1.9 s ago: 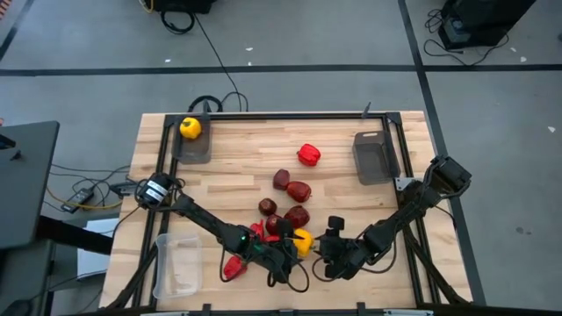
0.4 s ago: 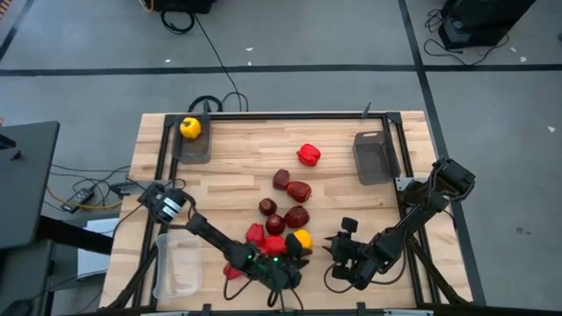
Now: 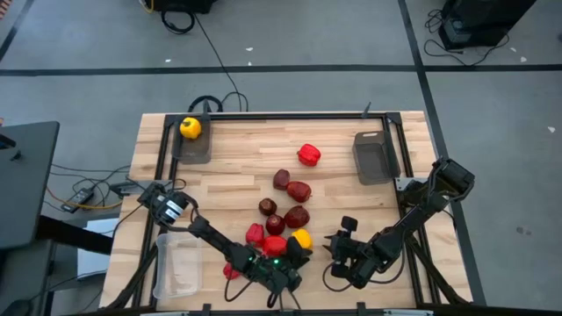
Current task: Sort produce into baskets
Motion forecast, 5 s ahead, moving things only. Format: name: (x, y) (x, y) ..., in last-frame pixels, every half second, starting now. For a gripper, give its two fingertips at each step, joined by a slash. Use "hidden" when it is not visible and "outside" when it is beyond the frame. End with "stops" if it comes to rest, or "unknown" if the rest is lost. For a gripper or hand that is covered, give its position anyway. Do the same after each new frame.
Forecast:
yellow bell pepper: (301, 240) (300, 239) (298, 238) (296, 235) (294, 233) (292, 230) hidden hidden hidden (191, 146) (191, 146)
red bell pepper: (255, 234) (255, 234) (255, 234) (253, 234) (251, 233) (249, 233) (246, 234) (242, 235) stops
purple onion: (275, 225) (275, 225) (275, 225) (275, 223) (274, 222) (274, 220) (264, 217) (254, 214) stops
dark red apple: (297, 217) (297, 217) (297, 217) (297, 215) (296, 213) (296, 211) (295, 210) (294, 209) (290, 206) (287, 202) (286, 201)
robot's left gripper: (312, 250)/(309, 257) (311, 249)/(308, 254) (308, 247)/(306, 252) (301, 245)/(299, 251) (297, 245)/(296, 249) (295, 245)/(295, 246) (274, 199)/(275, 201) (222, 147)/(223, 148) (192, 138)/(193, 138) (189, 136)/(193, 137) (187, 132)/(195, 133)
robot's right gripper: (323, 245)/(325, 237) (322, 254)/(323, 246) (309, 249)/(310, 242) (306, 249)/(307, 242) (306, 248)/(307, 241) (306, 248)/(307, 241) (306, 248)/(307, 240) (299, 227)/(300, 220) (295, 210)/(297, 203) stops

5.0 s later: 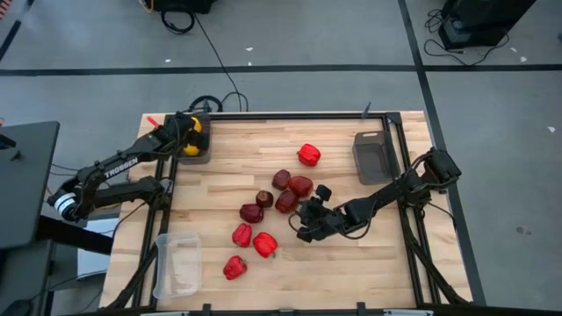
red bell pepper: (308, 155) (308, 155) (307, 155) (295, 151) (280, 146) (283, 144) (283, 144) (283, 144) (283, 144) (284, 143) (288, 145)
robot's left gripper: (187, 131)/(195, 133) (221, 138)/(225, 144) (239, 155)/(241, 163) (245, 164)/(247, 172) (243, 160)/(246, 169) (247, 153)/(250, 161) (258, 148)/(262, 155) (266, 147)/(269, 153) (278, 143)/(280, 150) (283, 152)/(285, 159) (271, 147)/(273, 153)
robot's right gripper: (295, 211)/(298, 203) (295, 205)/(300, 196) (300, 166)/(304, 157) (309, 158)/(313, 151) (319, 166)/(323, 159) (290, 142)/(292, 134) (289, 144)/(291, 136) (292, 151)/(294, 143) (293, 152)/(295, 144) (284, 144)/(287, 137) (289, 143)/(292, 138)

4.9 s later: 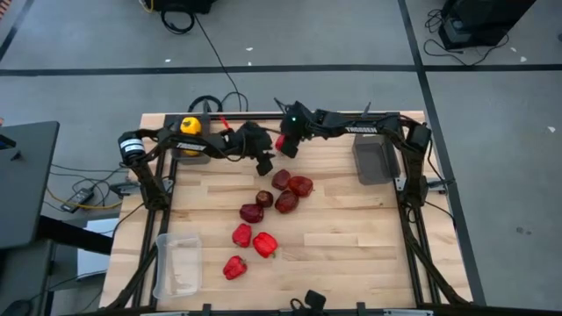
red bell pepper: (285, 144) (297, 149) (307, 152) (307, 151) (307, 150) (305, 148) hidden (302, 143) (304, 143) (308, 148) (313, 164)
robot's left gripper: (273, 148)/(275, 155) (273, 145)/(276, 151) (272, 149)/(275, 156) (273, 149)/(275, 155) (276, 146)/(279, 152) (275, 146)/(278, 153) (275, 146)/(278, 153) (290, 140)/(292, 148) (293, 138)/(294, 145) (294, 134)/(295, 143) (291, 138)/(293, 147)
robot's right gripper: (284, 139)/(287, 134) (305, 147)/(307, 142) (307, 142)/(306, 132) (321, 155)/(311, 138) (316, 158)/(303, 143) (314, 159)/(300, 144) (313, 161)/(304, 144) (299, 150)/(299, 131) (299, 154)/(299, 136) (303, 157)/(301, 139) (313, 174)/(310, 159)

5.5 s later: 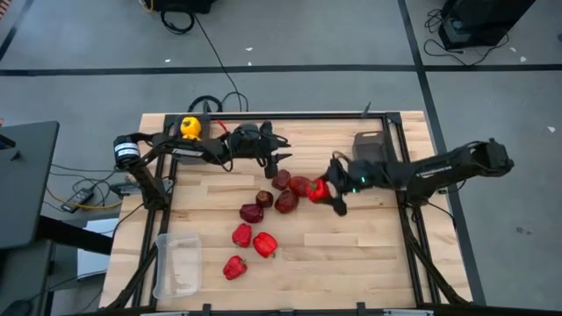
red bell pepper: (319, 190) (318, 210) (313, 214) (316, 216) (318, 215) (318, 212) (315, 207) stops
red bell pepper: (265, 245) (265, 245) (265, 245) (265, 245) (265, 245) (265, 245) (265, 245) (265, 245) (265, 245) (264, 249) (262, 258)
robot's left gripper: (291, 147)/(292, 156) (289, 168)/(290, 177) (289, 175)/(289, 184) (288, 174)/(289, 183) (287, 172)/(288, 181) (287, 173)/(288, 181) (287, 173)/(287, 182) (283, 177)/(284, 186) (284, 180)/(284, 189) (290, 194)/(289, 203) (302, 212)/(296, 225)
robot's right gripper: (314, 202)/(313, 184) (313, 220)/(314, 201) (307, 224)/(310, 205) (308, 229)/(310, 208) (318, 232)/(319, 211) (327, 224)/(330, 205) (325, 216)/(327, 199) (324, 222)/(324, 218) (322, 191)/(323, 190) (324, 182)/(324, 181) (325, 193)/(326, 192)

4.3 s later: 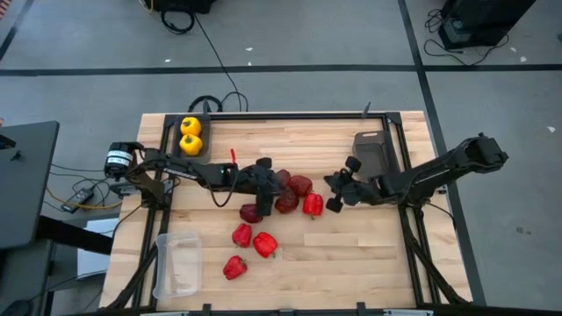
red bell pepper: (313, 205) (313, 205) (313, 204) (315, 203) (315, 203) (315, 203) (315, 202) (315, 197) (326, 192) (338, 189) hidden
red bell pepper: (265, 245) (263, 254) (263, 265) (268, 269) (267, 266) stops
robot's left gripper: (283, 185)/(283, 194) (298, 208)/(295, 219) (311, 218)/(304, 225) (315, 220)/(309, 222) (319, 223)/(313, 223) (321, 219)/(316, 219) (317, 211)/(312, 211) (315, 209)/(314, 209) (320, 196)/(320, 196) (314, 164)/(314, 164) (296, 178)/(296, 178)
robot's right gripper: (324, 178)/(324, 177) (325, 196)/(325, 195) (326, 189)/(326, 188) (326, 192)/(326, 191) (326, 193)/(326, 192) (326, 193)/(327, 193) (326, 194)/(327, 193) (326, 193)/(327, 192) (331, 180)/(332, 178) (338, 175)/(341, 169) (353, 197)/(356, 190)

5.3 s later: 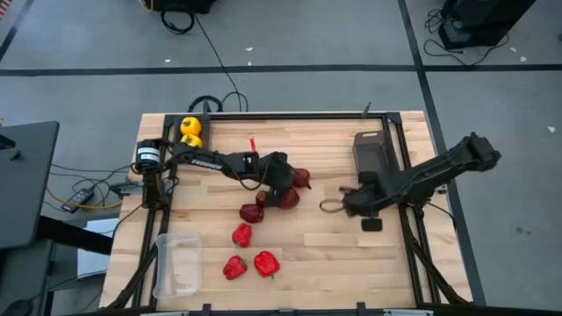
red bell pepper: hidden hidden (377, 193) (379, 191) (387, 192) (390, 194) (389, 192) (384, 197) (377, 176) (371, 155) (367, 142)
robot's left gripper: (291, 185)/(291, 185) (290, 187)/(290, 187) (290, 188)/(290, 188) (292, 189)/(292, 189) (293, 188)/(293, 188) (293, 189)/(293, 189) (293, 190)/(293, 190) (292, 190)/(292, 190) (293, 186)/(293, 186) (291, 169)/(291, 169) (290, 159)/(290, 159)
robot's right gripper: (364, 210)/(363, 202) (376, 214)/(371, 209) (369, 216)/(363, 211) (375, 206)/(369, 202) (376, 201)/(372, 199) (377, 203)/(373, 200) (382, 202)/(378, 199) (371, 203)/(370, 202) (346, 167)/(347, 166) (372, 134)/(374, 134) (367, 133)/(369, 133)

